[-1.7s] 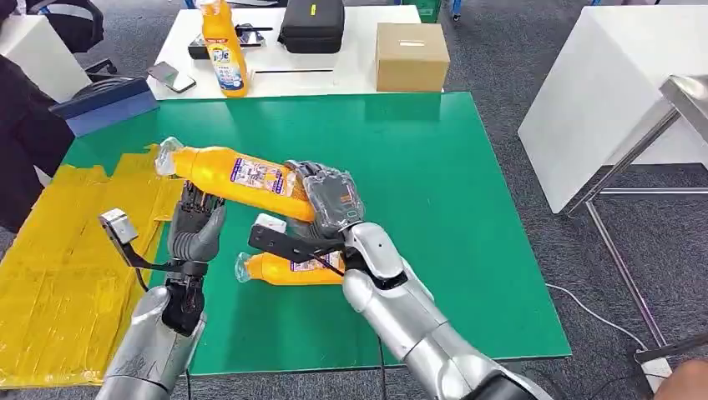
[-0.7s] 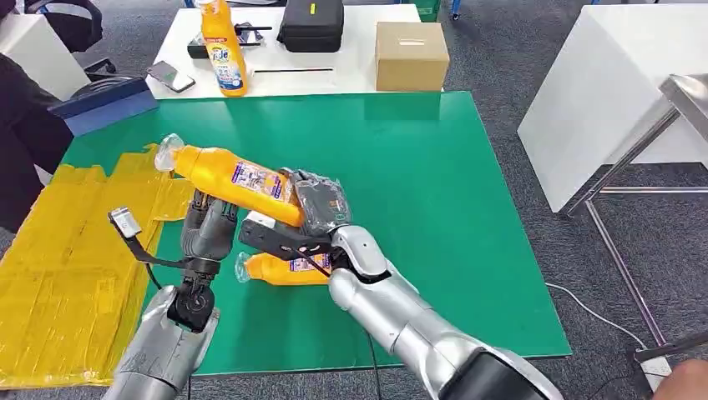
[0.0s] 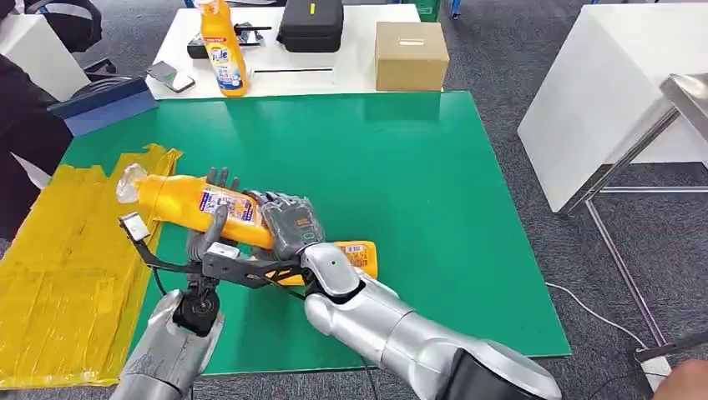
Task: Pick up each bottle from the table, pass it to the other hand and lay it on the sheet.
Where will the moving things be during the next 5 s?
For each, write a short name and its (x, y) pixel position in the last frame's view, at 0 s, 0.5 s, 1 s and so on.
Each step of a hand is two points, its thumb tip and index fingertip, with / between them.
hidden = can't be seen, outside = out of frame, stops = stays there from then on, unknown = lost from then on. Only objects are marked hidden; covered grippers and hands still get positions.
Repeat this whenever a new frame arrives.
orange detergent bottle: (200, 208) (199, 211) (199, 214) (198, 217) (199, 219) (200, 219) (192, 218) (164, 214) (108, 207) (86, 216) (97, 237)
left robot hand: (223, 204)/(212, 169) (213, 204)/(203, 173) (204, 204)/(194, 176) (194, 204)/(185, 180) (197, 204)/(188, 179) (198, 204)/(189, 178) (184, 202)/(175, 177) (154, 198)/(141, 176) (128, 200)/(94, 169) (125, 216)/(91, 177) (138, 240)/(121, 198)
right robot hand: (250, 250)/(242, 192) (248, 252)/(243, 195) (246, 254)/(244, 198) (243, 256)/(244, 201) (237, 266)/(238, 201) (233, 268)/(240, 202) (228, 263)/(241, 199) (264, 231)/(283, 166) (301, 223)/(325, 160) (311, 237)/(335, 173) (312, 247)/(335, 182)

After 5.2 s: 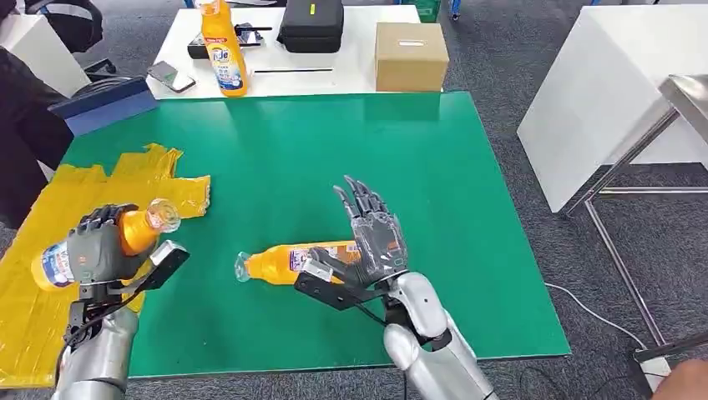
orange detergent bottle: (102, 245) (135, 221) (157, 205) (128, 209) (7, 199) hidden (165, 25) (195, 49) stops
left robot hand: (144, 250)/(133, 207) (160, 242)/(131, 195) (153, 236)/(120, 188) (66, 236)/(73, 193) (29, 244)/(46, 193) (38, 238)/(53, 187) (44, 230)/(60, 179) (51, 222)/(67, 175) (61, 218)/(77, 169) (64, 211)/(83, 168) (62, 219)/(82, 175)
right robot hand: (312, 251)/(335, 186) (313, 259)/(336, 192) (313, 266)/(336, 200) (316, 278)/(338, 211) (333, 291)/(342, 221) (349, 288)/(343, 223) (347, 287)/(337, 223) (345, 287)/(336, 227) (344, 284)/(334, 230) stops
human hand on the left: outside outside outside (117, 183)/(104, 212) outside outside outside outside (62, 21)/(66, 32) outside outside
human hand on the right: outside outside outside outside outside outside (164, 42)/(187, 57) (188, 65)/(208, 85) outside outside outside

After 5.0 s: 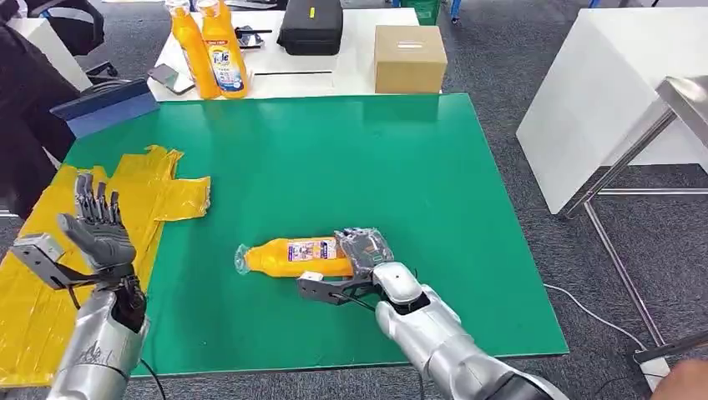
orange detergent bottle: (306, 256) (299, 221) (279, 208) (259, 195) (239, 182) (236, 188) (234, 193) (221, 205) (211, 214) (208, 217) (205, 219)
left robot hand: (62, 219)/(82, 175) (97, 236)/(100, 189) (133, 234)/(134, 192) (168, 231)/(168, 194) (204, 229)/(202, 197) (214, 217)/(202, 192) (224, 206)/(202, 187) (224, 205)/(202, 177) (223, 206)/(204, 173) (218, 207)/(202, 178) (215, 208)/(200, 181)
right robot hand: (342, 280)/(334, 232) (337, 250)/(331, 196) (322, 240)/(317, 183) (306, 231)/(304, 170) (290, 221)/(291, 157) (285, 225)/(287, 169) (280, 229)/(284, 182) (270, 242)/(272, 193) (263, 253)/(263, 201) (258, 256)/(258, 205) (255, 258)/(256, 208)

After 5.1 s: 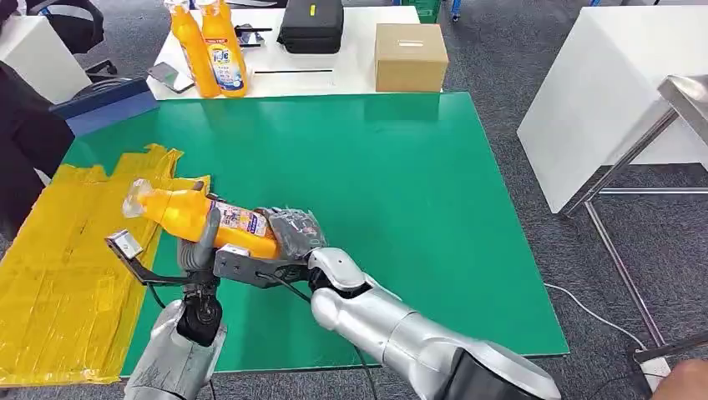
orange detergent bottle: (205, 220) (205, 221) (204, 220) (195, 223) (168, 222) (134, 211) (139, 202) (145, 241) (143, 246) (146, 243) (119, 245)
left robot hand: (215, 209)/(200, 181) (216, 207)/(201, 179) (215, 207)/(200, 178) (203, 209)/(187, 180) (181, 211)/(155, 178) (170, 204)/(125, 166) (177, 218)/(168, 160) (179, 250)/(180, 206) (180, 267)/(168, 211) (185, 265)/(165, 213) (177, 251)/(164, 202)
right robot hand: (254, 259)/(256, 209) (247, 262)/(253, 207) (239, 262)/(253, 206) (250, 239)/(270, 181) (296, 210)/(320, 149) (357, 222)/(385, 164) (361, 233)/(386, 177) (366, 259)/(388, 199) (366, 267)/(388, 207) (365, 263)/(387, 203) (359, 255)/(382, 191)

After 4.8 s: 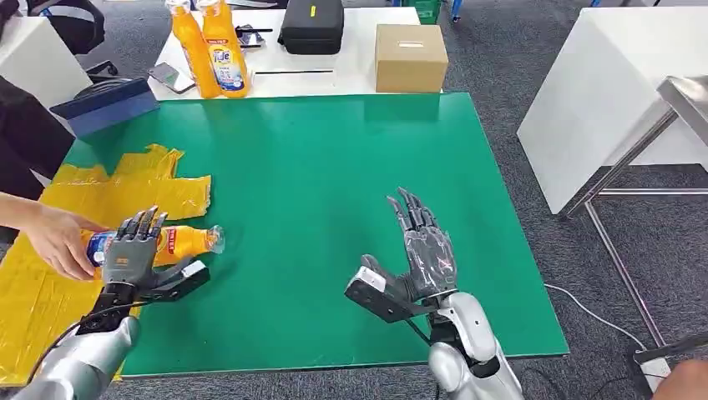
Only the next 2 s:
orange detergent bottle: (148, 246) (76, 244) (18, 242) hidden (122, 11)
left robot hand: (188, 261)/(165, 213) (162, 237)/(164, 186) (147, 216)/(170, 161) (177, 201)/(205, 147) (197, 186)/(227, 133)
right robot hand: (364, 257)/(387, 197) (352, 251)/(375, 183) (340, 245)/(362, 171) (325, 241)/(345, 165) (314, 228)/(336, 151)
human hand on the left: (107, 229)/(94, 272) outside outside (46, 58)/(49, 72) (55, 51)/(66, 65)

